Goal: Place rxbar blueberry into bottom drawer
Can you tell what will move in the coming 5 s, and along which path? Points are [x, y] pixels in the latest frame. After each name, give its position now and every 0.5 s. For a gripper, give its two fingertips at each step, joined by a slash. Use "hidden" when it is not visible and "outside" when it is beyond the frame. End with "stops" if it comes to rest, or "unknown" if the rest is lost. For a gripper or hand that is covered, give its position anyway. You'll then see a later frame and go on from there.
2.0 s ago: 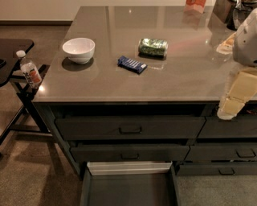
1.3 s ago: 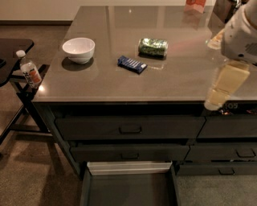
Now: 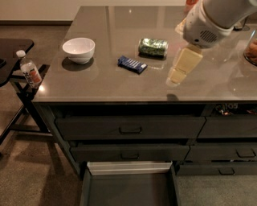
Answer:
robot gripper with yellow fingers: [171, 84]/[177, 30] [155, 81]/[163, 33] [145, 79]/[155, 36] [139, 78]/[150, 39] [133, 76]/[146, 41] [130, 77]/[143, 43] [127, 78]/[140, 45] [124, 80]/[138, 48] [122, 81]/[136, 51] [123, 78]/[134, 54] [124, 76]/[133, 57]

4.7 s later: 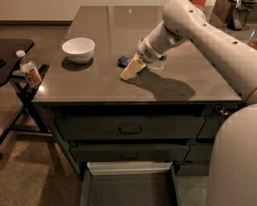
blue rxbar snack bar: [132, 65] [131, 66] [129, 67] [129, 68] [136, 67] [149, 67] [163, 80] [179, 103] [182, 115] [174, 132] [168, 144]
robot gripper with yellow fingers: [123, 77]/[134, 56] [124, 75]/[132, 58] [125, 73]/[131, 61] [126, 72]/[130, 63] [133, 71]/[137, 62] [146, 72]/[150, 60] [160, 87]/[165, 72] [175, 110]/[181, 93] [178, 122]/[184, 105] [171, 139]/[177, 124] [165, 151]/[172, 137]

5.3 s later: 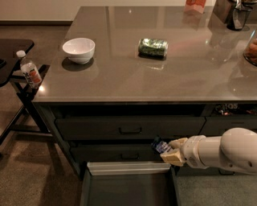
blue rxbar snack bar: [165, 150] [164, 151] [159, 154] [154, 162] [151, 167] [150, 171] [149, 175] [147, 181] [147, 184] stops
robot gripper with yellow fingers: [162, 156]/[169, 144] [160, 157]/[167, 145] [156, 160]/[163, 148] [151, 168]/[157, 156] [149, 173]/[155, 162] [148, 176]/[154, 166] [147, 180]/[153, 170] [144, 185]/[150, 176] [144, 189]/[150, 180] stops

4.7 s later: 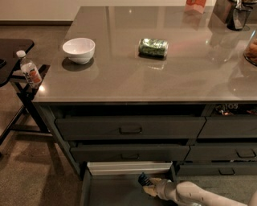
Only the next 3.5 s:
robot gripper with yellow fingers: [144, 188]/[150, 179] [143, 188]/[150, 179] [142, 188]/[149, 180] [142, 188]/[148, 180] [141, 188]/[148, 181] [140, 192]/[151, 179] [138, 195]/[155, 177] [137, 198]/[157, 176]

